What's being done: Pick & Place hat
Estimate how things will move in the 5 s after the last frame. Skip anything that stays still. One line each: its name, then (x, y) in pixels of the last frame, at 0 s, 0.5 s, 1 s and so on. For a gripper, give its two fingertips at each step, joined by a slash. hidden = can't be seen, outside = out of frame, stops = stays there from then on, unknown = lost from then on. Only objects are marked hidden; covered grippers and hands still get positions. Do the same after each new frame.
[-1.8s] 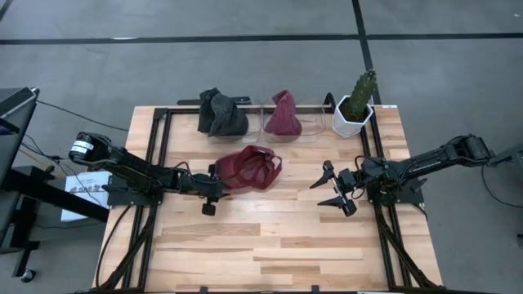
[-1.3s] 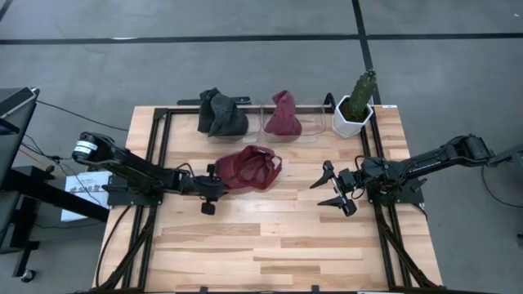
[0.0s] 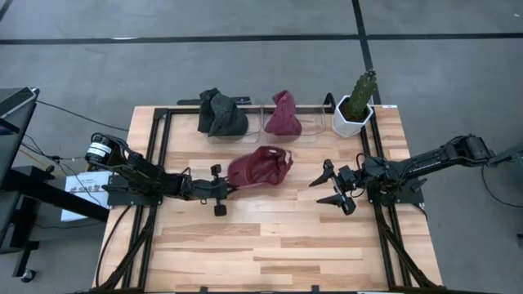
maroon baseball cap: (259, 167) (276, 180) (277, 180) (276, 185) (275, 195) (275, 196) (275, 194) (275, 192) (275, 185) (275, 193) (276, 198)
robot's left gripper: (239, 188)/(239, 189) (246, 199)/(246, 199) (246, 201)/(246, 202) stops
robot's right gripper: (316, 201)/(310, 187) (308, 175)/(307, 162) (295, 161)/(302, 149) (293, 149)/(305, 140) (265, 171)/(274, 158) (268, 192)/(274, 177) (278, 159)/(290, 149) (294, 147)/(309, 140) (293, 155)/(307, 147) (274, 179)/(282, 165) (270, 194)/(274, 179)

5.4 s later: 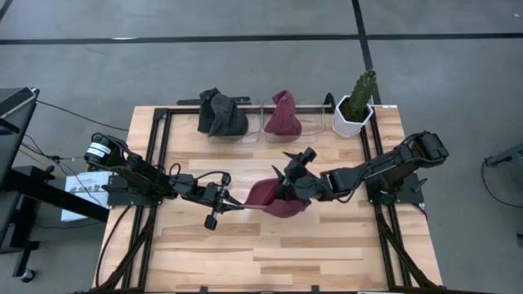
maroon baseball cap: (276, 197) (276, 198) (275, 203) (271, 194) (263, 195) (254, 199) (256, 208) (254, 212) (236, 228) (219, 245) (210, 259)
robot's left gripper: (244, 208)/(244, 209) (244, 210)/(244, 210) (244, 210)/(244, 210) (244, 200)/(244, 200) (215, 193)/(215, 194) (213, 199)/(212, 200) (228, 214)/(228, 214) (228, 216)/(228, 217) (188, 222)/(187, 223) (178, 234)/(177, 235) (167, 243)/(167, 244)
robot's right gripper: (273, 166)/(283, 153) (295, 145)/(310, 138) (291, 179)/(299, 166) (282, 195)/(289, 180) (269, 191)/(275, 175) (265, 197)/(269, 179) (270, 231)/(264, 213) (281, 160)/(293, 148) (290, 164)/(301, 152) (272, 203)/(270, 184) (280, 220)/(273, 202)

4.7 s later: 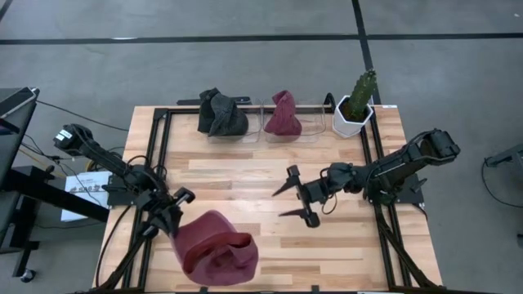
maroon baseball cap: (215, 250) (207, 265) (226, 269) (235, 259) (243, 250) (252, 241) (247, 256) (254, 252) (258, 243) (259, 236) (262, 215)
robot's left gripper: (174, 238)/(173, 238) (167, 250)/(167, 250) (184, 258)/(184, 258) (192, 240)/(191, 241) (201, 234)/(201, 235) (201, 235)/(201, 236) (200, 237)/(199, 238) (211, 228)/(211, 229) (211, 224)/(211, 225) (210, 220)/(210, 222) (221, 208)/(217, 215)
robot's right gripper: (279, 214)/(272, 196) (274, 208)/(271, 190) (247, 213)/(245, 197) (236, 218)/(234, 202) (233, 209)/(232, 194) (238, 215)/(238, 205) (242, 229)/(242, 223) (246, 238)/(246, 231) (244, 236)/(243, 230) (242, 221)/(242, 220) (247, 206)/(247, 206)

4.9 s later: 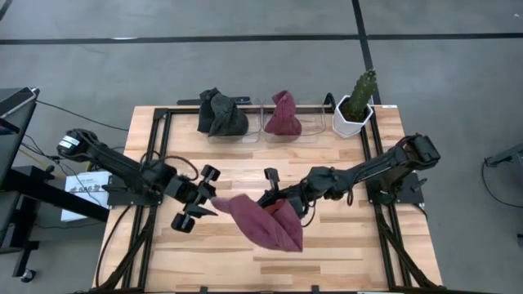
maroon baseball cap: (263, 222) (258, 191) (260, 189) (264, 219) (256, 207) (253, 190) stops
robot's left gripper: (219, 210)/(215, 217) (224, 184)/(220, 194) (227, 178)/(225, 187) (234, 141)/(236, 146) (256, 142)/(256, 142) (265, 158)/(265, 158) (265, 166)/(265, 166) (263, 148)/(263, 148) (249, 138)/(249, 138) (232, 176)/(232, 176) (242, 191)/(240, 195)
robot's right gripper: (248, 210)/(248, 210) (251, 179)/(251, 179) (280, 197)/(280, 197) (279, 217)/(279, 217) (274, 208)/(274, 208) (271, 192)/(271, 192) (269, 187)/(269, 187) (270, 190)/(270, 190) (273, 192)/(273, 191) stops

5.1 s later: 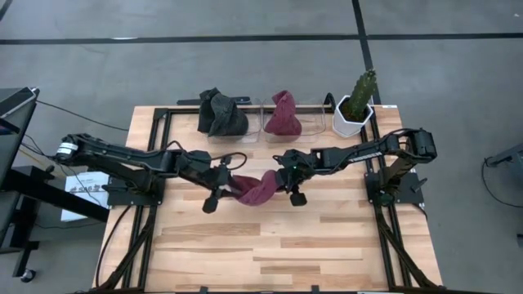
maroon baseball cap: (254, 189) (254, 189) (255, 189) (256, 189) (253, 190) (243, 191) (233, 193) (230, 186) (236, 172) (252, 157) (277, 135)
robot's left gripper: (243, 191)/(241, 196) (242, 195)/(240, 202) (247, 193)/(244, 199) (247, 193)/(247, 193) (247, 196)/(247, 196) (247, 196)/(247, 196) (241, 188)/(240, 188) (229, 183)/(229, 183) (230, 166)/(230, 166) (251, 152)/(251, 152) (282, 117)/(282, 117)
robot's right gripper: (275, 191)/(275, 190) (276, 190)/(276, 190) (275, 190)/(275, 190) (275, 190)/(275, 189) (273, 194)/(273, 191) (277, 197)/(274, 189) (280, 196)/(278, 189) (279, 192)/(278, 187) (275, 192)/(275, 186) (296, 195)/(294, 189) (309, 200)/(306, 194)

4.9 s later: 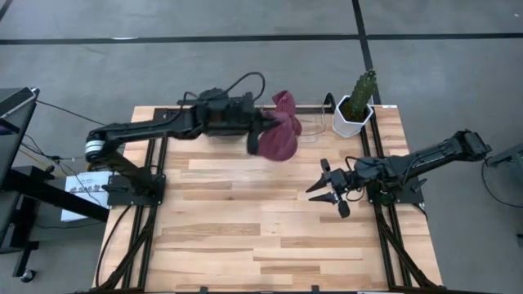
maroon baseball cap: (276, 137) (280, 127) (284, 117) (287, 109) stops
robot's left gripper: (278, 124)/(278, 124) (291, 101)/(291, 102) (302, 97)/(302, 97) (299, 93)/(299, 93) (297, 101)/(297, 102) (298, 106)/(298, 107) (294, 96)/(294, 96) (296, 103)/(297, 103) (296, 102)/(297, 105) (294, 97)/(295, 101) (291, 94)/(292, 97)
robot's right gripper: (308, 199)/(306, 193) (309, 201)/(306, 194) (309, 200)/(306, 194) (309, 200)/(306, 194) (309, 201)/(306, 194) (309, 200)/(306, 194) (309, 200)/(306, 194) (309, 200)/(306, 194) (309, 201)/(306, 194) (306, 191)/(305, 185) (306, 188)/(306, 182)

